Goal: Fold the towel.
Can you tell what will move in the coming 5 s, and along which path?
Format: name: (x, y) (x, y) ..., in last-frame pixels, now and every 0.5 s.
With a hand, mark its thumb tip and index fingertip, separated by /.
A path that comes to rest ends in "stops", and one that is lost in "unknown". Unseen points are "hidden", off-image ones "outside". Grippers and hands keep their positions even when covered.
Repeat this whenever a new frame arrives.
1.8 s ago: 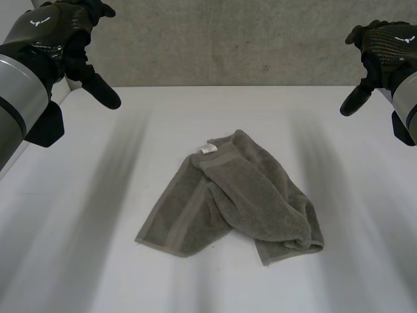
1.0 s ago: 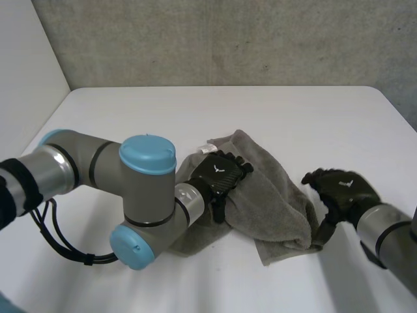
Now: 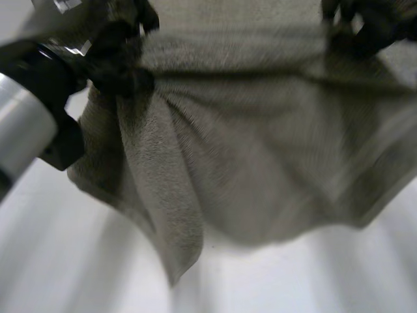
grey towel: (238, 137) (231, 192) (231, 192) (224, 178) (232, 172) (236, 171) (272, 147) (275, 157) (263, 199) (263, 215) (262, 213)
left robot hand: (147, 82)/(152, 33) (180, 140)/(190, 85) (162, 190)/(182, 126) (181, 212)/(202, 156) (194, 219)/(214, 170) (211, 213)/(227, 181) (185, 166)/(197, 143) (136, 125)/(147, 100) (143, 173)/(155, 149) (152, 206)/(165, 184) (140, 198)/(152, 177)
right robot hand: (339, 49)/(328, 23) (287, 108)/(272, 56) (298, 227)/(265, 171) (307, 230)/(285, 197) (341, 206)/(324, 180) (359, 194)/(342, 169) (385, 134)/(374, 108) (380, 104)/(368, 80) (344, 149)/(327, 117) (320, 185)/(303, 147) (304, 202)/(291, 165)

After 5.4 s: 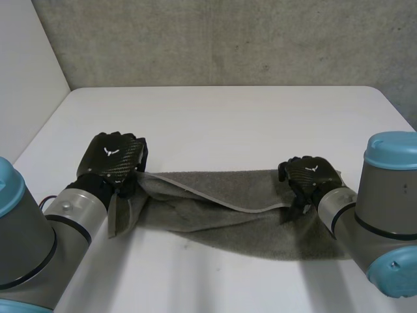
grey towel: (261, 213) (261, 211) (263, 210) (270, 202) (250, 166) (225, 86) (221, 96) (225, 160) (228, 156) (240, 151) (243, 162)
left robot hand: (130, 192)/(141, 171) (137, 195)/(148, 173) (147, 198)/(156, 175) (138, 190)/(147, 171) (109, 112)/(119, 98) outside outside (119, 195)/(127, 174) (137, 192)/(145, 161) (135, 185)/(144, 159) (96, 187)/(108, 164)
right robot hand: (291, 215)/(281, 179) (308, 202)/(297, 174) (332, 185)/(323, 166) (356, 153)/(346, 135) (389, 97)/(376, 73) outside outside (338, 208)/(322, 187) (355, 185)/(342, 165) (374, 164)/(362, 147) (386, 185)/(368, 168)

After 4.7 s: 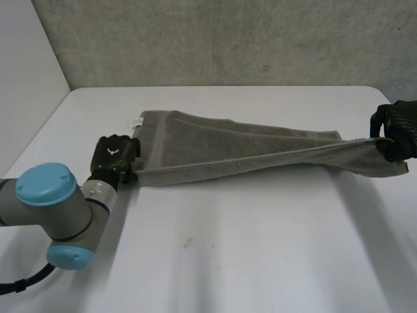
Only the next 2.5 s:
grey towel: (248, 147) (239, 172) (233, 174) (228, 175) stops
left robot hand: (129, 180)/(137, 158) (74, 192)/(89, 168) (89, 172)/(101, 152) (121, 156)/(133, 111) (121, 170)/(129, 113) (121, 179)/(127, 115)
right robot hand: (386, 151)/(374, 136) (386, 208)/(364, 189) (358, 177)/(340, 159) (339, 155)/(317, 121) (349, 185)/(331, 151) (356, 203)/(340, 170)

